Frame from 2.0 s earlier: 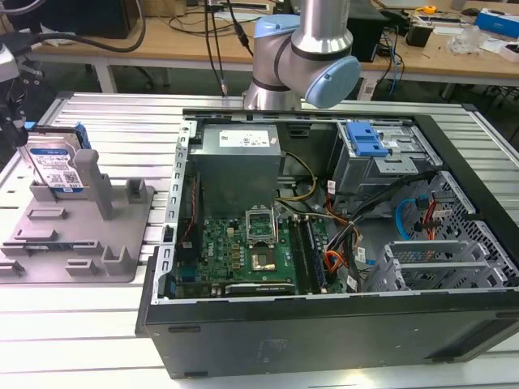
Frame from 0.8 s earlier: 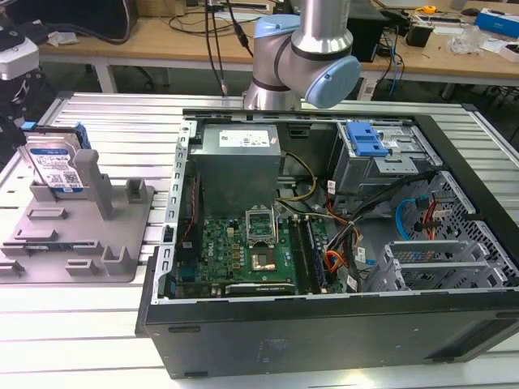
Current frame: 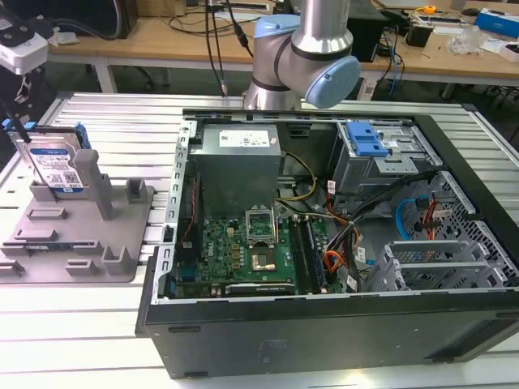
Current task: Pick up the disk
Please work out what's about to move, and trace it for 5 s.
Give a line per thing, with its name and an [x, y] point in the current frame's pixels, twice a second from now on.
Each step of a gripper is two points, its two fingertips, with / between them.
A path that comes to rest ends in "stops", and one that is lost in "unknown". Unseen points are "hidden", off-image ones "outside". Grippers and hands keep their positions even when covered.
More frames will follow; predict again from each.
robot gripper: [28, 142]/[24, 131] [29, 140]/[24, 130] [30, 139]/[24, 129] [31, 137]/[25, 128] [32, 135]/[25, 127] [31, 135]/[26, 126] [30, 135]/[26, 125] [30, 135]/[26, 125] [21, 137]/[28, 118] [17, 131]/[30, 110] [16, 121]/[32, 100]

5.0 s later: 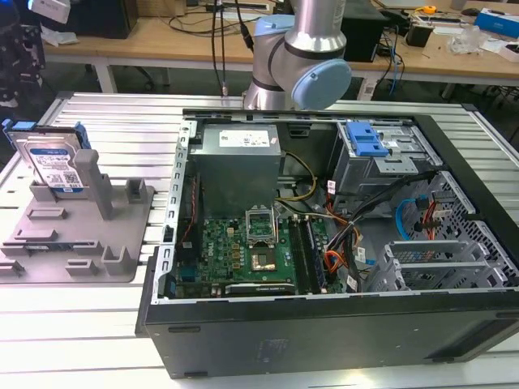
robot gripper: [16, 121]/[32, 100] [13, 122]/[29, 102] [11, 123]/[27, 103] [8, 124]/[24, 104] [9, 127]/[25, 106] [12, 130]/[27, 109] [14, 134]/[29, 113] [16, 137]/[31, 116] [19, 140]/[32, 119] [21, 143]/[34, 123] [22, 145]/[35, 124]

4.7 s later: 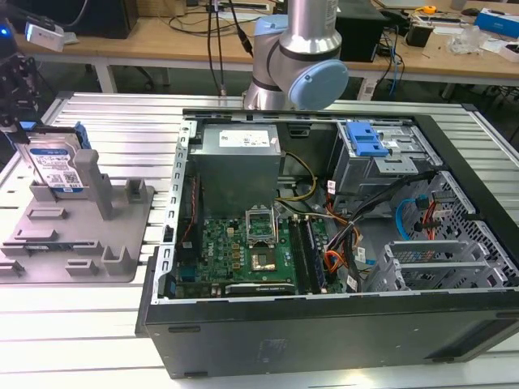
robot gripper: [21, 144]/[34, 123] [22, 145]/[35, 125] [23, 147]/[36, 126] [24, 148]/[37, 128] [25, 150]/[37, 130] [26, 151]/[38, 132] [28, 151]/[35, 139] [28, 151]/[34, 142] stops

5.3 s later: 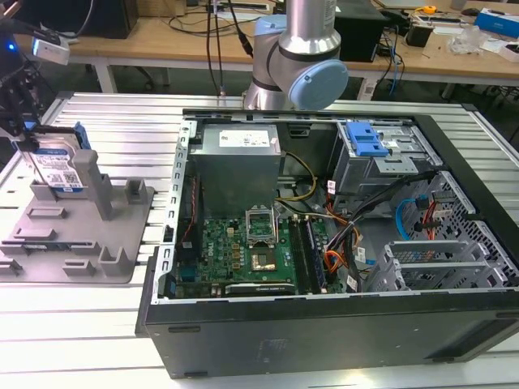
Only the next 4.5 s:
hard disk in blue caddy: [54, 160] [53, 157] [51, 154] [48, 146] [43, 138] [39, 129] [33, 115] [26, 98] [19, 80] [12, 63]
robot gripper: [28, 152]/[34, 143] [27, 149]/[33, 140] [25, 146]/[31, 137] [21, 137]/[27, 128] [15, 126]/[21, 117] [10, 116]/[16, 107] outside outside outside outside

